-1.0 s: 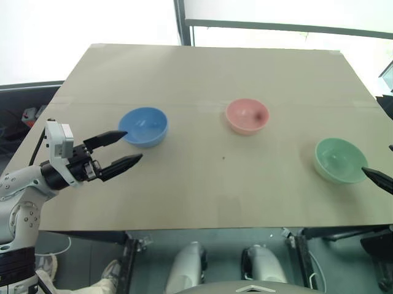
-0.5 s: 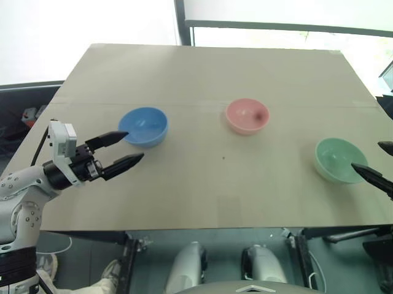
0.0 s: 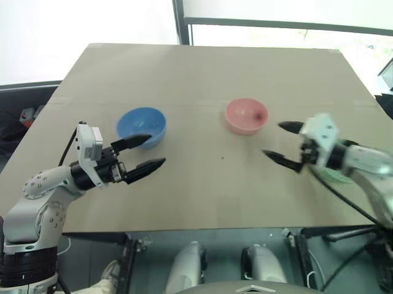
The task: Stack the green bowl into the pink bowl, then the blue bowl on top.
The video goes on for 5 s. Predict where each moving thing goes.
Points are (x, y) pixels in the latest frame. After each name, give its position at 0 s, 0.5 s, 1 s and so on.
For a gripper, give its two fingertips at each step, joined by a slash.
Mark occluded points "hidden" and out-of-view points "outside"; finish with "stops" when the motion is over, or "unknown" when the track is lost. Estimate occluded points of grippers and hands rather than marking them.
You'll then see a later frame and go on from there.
pink bowl: (247, 116) (243, 116) (243, 107) (244, 136) (256, 145) (254, 150) stops
green bowl: (340, 160) (338, 159) (337, 157) (338, 159) (341, 160) (340, 153) (308, 134) (257, 128) (257, 145) stops
left gripper: (152, 135)/(166, 159) (151, 146)/(166, 169) (148, 145)/(164, 168) (154, 141)/(169, 163) (168, 145)/(179, 171) (184, 150)/(190, 180) (185, 148)/(191, 178) (181, 140)/(193, 166) (160, 129)/(178, 148) (143, 130)/(156, 141) (153, 132)/(158, 136)
right gripper: (278, 124)/(262, 150) (232, 110)/(227, 133) (233, 124)/(232, 129) (238, 140)/(234, 158) (284, 133)/(273, 151) (323, 144)/(311, 153) (290, 142)/(286, 147) (246, 134)/(240, 149) (239, 134)/(231, 160) (233, 130)/(224, 158) (236, 126)/(227, 153)

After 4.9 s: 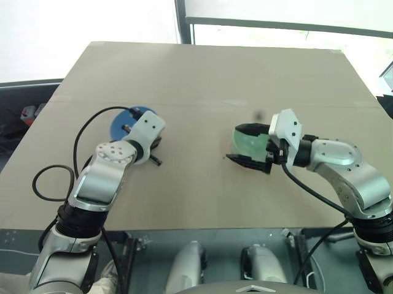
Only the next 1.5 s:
green bowl: (256, 145) (257, 146) (256, 147) (263, 149)
blue bowl: (134, 127) (166, 114) (239, 99) (268, 134)
left gripper: (146, 134)/(150, 137) (182, 127)/(186, 130) (247, 120)/(251, 122) (260, 114)/(263, 132)
right gripper: (235, 127)/(226, 155) (241, 119)/(229, 144) (297, 119)/(277, 140) (312, 126)/(288, 145)

